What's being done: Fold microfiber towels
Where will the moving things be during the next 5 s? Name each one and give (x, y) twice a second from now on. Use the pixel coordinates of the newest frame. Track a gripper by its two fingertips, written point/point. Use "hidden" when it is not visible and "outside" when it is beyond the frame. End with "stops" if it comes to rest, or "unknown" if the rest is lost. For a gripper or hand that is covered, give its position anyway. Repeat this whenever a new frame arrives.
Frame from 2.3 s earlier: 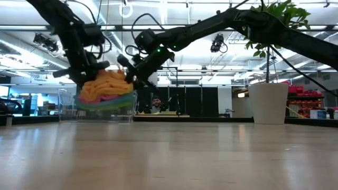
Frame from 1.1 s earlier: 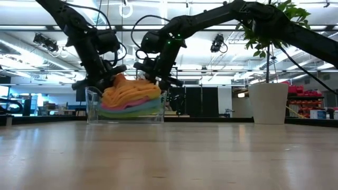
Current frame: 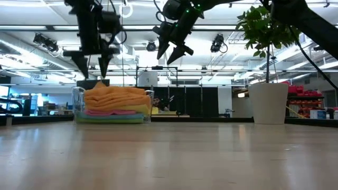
stack of folded colorful towels: (114, 105) (114, 105) (114, 105) (115, 105) (118, 106) (118, 106) (118, 106) (120, 106) (126, 106) (131, 106) (135, 107)
clear plastic bin: (113, 106) (113, 106) (114, 106) (114, 106) (117, 106) (117, 106) (117, 106) (120, 106) (125, 106) (131, 107) (135, 107)
robot's left gripper: (87, 80)/(104, 80) (105, 88)/(110, 88) (105, 89)/(105, 89) (99, 93)/(100, 93) (107, 78)/(107, 78) (108, 94)/(108, 94) (107, 69)/(108, 69) (62, 90)/(62, 90) (87, 97)/(87, 97) (105, 101)/(105, 101) (105, 67)/(105, 67)
robot's right gripper: (158, 58)/(167, 63) (147, 58)/(154, 65) (134, 77)/(134, 77) (138, 96)/(138, 96) (139, 79)/(139, 79) (145, 88)/(145, 88) (152, 84)/(152, 84) (179, 83)/(179, 83) (184, 90)/(184, 90) (187, 75)/(187, 75) (189, 51)/(189, 51)

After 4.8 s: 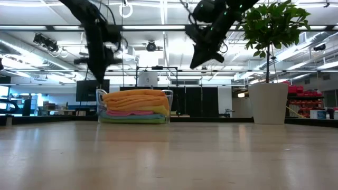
robot's left gripper: (102, 85)/(103, 85) (117, 42)/(117, 42) (102, 39)/(102, 39) (96, 56)/(96, 56) (95, 56)/(95, 56) (92, 63)/(91, 62) (92, 66)/(91, 62) stops
robot's right gripper: (191, 69)/(191, 69) (185, 22)/(185, 22) (209, 34)/(209, 34) (234, 64)/(234, 64) (246, 73)/(246, 73) (249, 84)/(249, 84) stops

